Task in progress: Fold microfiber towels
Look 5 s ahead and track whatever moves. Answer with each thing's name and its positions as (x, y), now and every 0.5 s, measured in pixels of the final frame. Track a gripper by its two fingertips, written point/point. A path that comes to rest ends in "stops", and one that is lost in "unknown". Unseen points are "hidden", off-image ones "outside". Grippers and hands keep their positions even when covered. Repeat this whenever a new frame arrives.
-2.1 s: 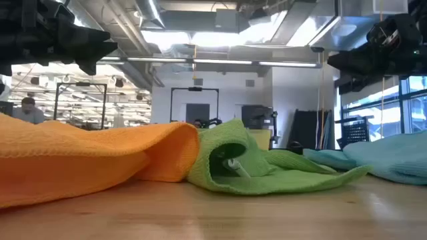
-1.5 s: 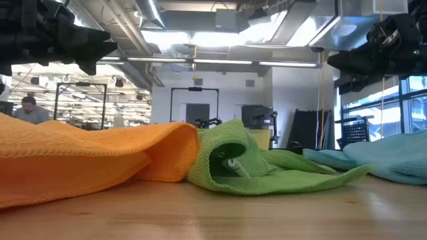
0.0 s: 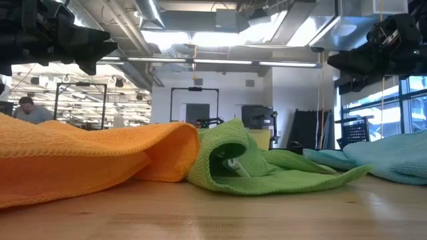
robot's right gripper: (328, 60)/(327, 61) (328, 60)/(327, 61) (328, 60)/(327, 61) (328, 60)/(327, 61) (328, 59)/(327, 61) (326, 56)/(326, 57) outside (329, 19)/(327, 20) (319, 28)/(316, 31) (310, 36)/(300, 47) (297, 75)/(291, 84)

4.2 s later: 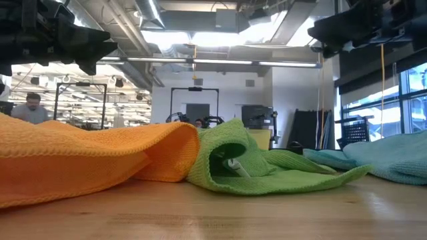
robot's left gripper: (117, 45)/(110, 36) (117, 45)/(110, 36) (117, 45)/(110, 36) (117, 45)/(110, 36) (117, 45)/(110, 36) (117, 45)/(110, 36) (117, 45)/(110, 36) (117, 44)/(110, 35) outside outside outside
robot's right gripper: (314, 24)/(307, 31) (310, 40)/(300, 51) (304, 102)/(297, 113) (339, 151)/(320, 149) (330, 157)/(322, 165) (321, 163)/(315, 174) (314, 166)/(314, 166) (300, 122)/(300, 122) (292, 115)/(292, 115) (290, 99)/(290, 99) (290, 100)/(290, 100)

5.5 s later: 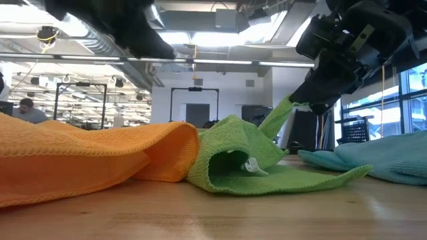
green microfiber towel: (254, 157) (254, 157) (254, 157) (254, 157) (254, 157) (254, 157) (252, 132) (252, 57) (239, 57) (240, 67) (239, 77)
robot's left gripper: (176, 60)/(175, 54) (177, 117)/(185, 109) (179, 139)/(188, 132) (180, 139)/(190, 133) (198, 139)/(204, 134) (190, 145)/(195, 143) (216, 60)/(217, 60) outside outside outside outside
robot's right gripper: (291, 100)/(291, 101) (292, 100)/(291, 101) (292, 100)/(291, 101) (291, 100)/(291, 101) (291, 99)/(290, 100) (291, 99)/(290, 100) (289, 43)/(288, 43) outside outside outside (310, 13)/(310, 13)

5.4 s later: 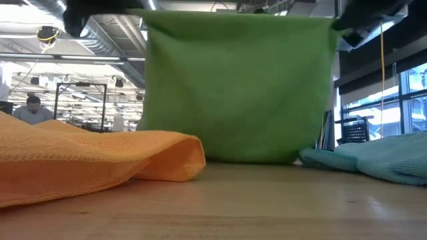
green microfiber towel: (236, 88) (247, 111) (257, 134) (260, 139) (259, 139) (257, 138) (253, 130) (245, 108) (236, 96) (222, 117) (223, 133)
robot's left gripper: (141, 9)/(141, 9) (86, 24)/(86, 24) (82, 30)/(73, 13) (88, 70)/(54, 70) (97, 95)/(53, 112) (114, 121)/(77, 145) (122, 107)/(81, 133) (95, 103)/(92, 104) outside (95, 12)/(95, 12) (132, 72)/(132, 72)
robot's right gripper: (339, 28)/(339, 28) outside (415, 81)/(415, 81) (412, 81)/(412, 81) (398, 78)/(397, 79) (396, 79)/(395, 79) (396, 79)/(395, 79) (397, 73)/(396, 74) outside (371, 83)/(370, 84) (320, 88)/(320, 88)

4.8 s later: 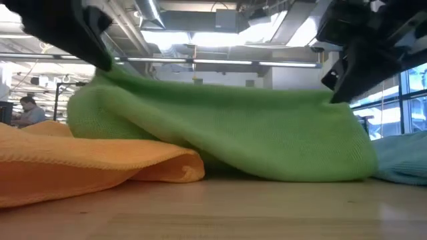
green microfiber towel: (219, 131) (228, 136) (228, 146) (224, 152) (224, 155) (224, 155) (224, 155) (224, 155) (224, 155) (224, 154) (235, 143)
robot's left gripper: (112, 69)/(112, 69) (142, 101)/(142, 101) (145, 128)/(145, 128) (156, 122)/(156, 123) (171, 88)/(172, 88) (251, 72)/(254, 73) (321, 128)/(343, 142) (303, 144)/(323, 163) (313, 160)/(334, 177) (317, 160)/(317, 161) (296, 97)/(296, 97)
robot's right gripper: (332, 103)/(332, 103) (300, 98)/(300, 98) (293, 128)/(293, 128) (294, 138)/(295, 137) (299, 126)/(301, 125) (298, 86)/(299, 89) (310, 66)/(311, 70) (311, 65)/(312, 69) (311, 66)/(312, 70) (314, 63)/(312, 66) (325, 98)/(318, 100)

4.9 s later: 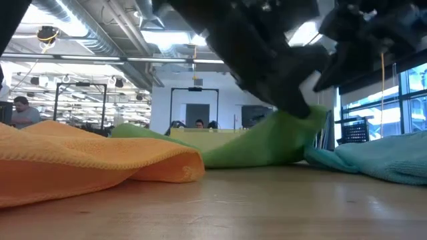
green microfiber towel: (235, 145) (234, 135) (234, 129) (234, 131) (235, 131) (234, 131) (234, 131) (234, 124) (234, 115) (232, 108) (231, 106)
robot's left gripper: (306, 110)/(306, 110) (278, 89)/(278, 89) (280, 78)/(280, 78) (276, 82)/(276, 82) (276, 82)/(276, 82) (278, 82)/(278, 82) (279, 81)/(279, 81) (278, 49)/(278, 49) (278, 40)/(278, 40) (275, 29)/(275, 29) (276, 24)/(276, 24)
robot's right gripper: (321, 90)/(315, 92) (325, 113)/(309, 112) (299, 139)/(285, 129) (310, 148)/(294, 140) (320, 146)/(301, 138) (307, 169)/(293, 153) (297, 157)/(294, 153) (296, 123)/(293, 121) (290, 126)/(285, 123) (285, 114)/(279, 114) (279, 109)/(278, 109)

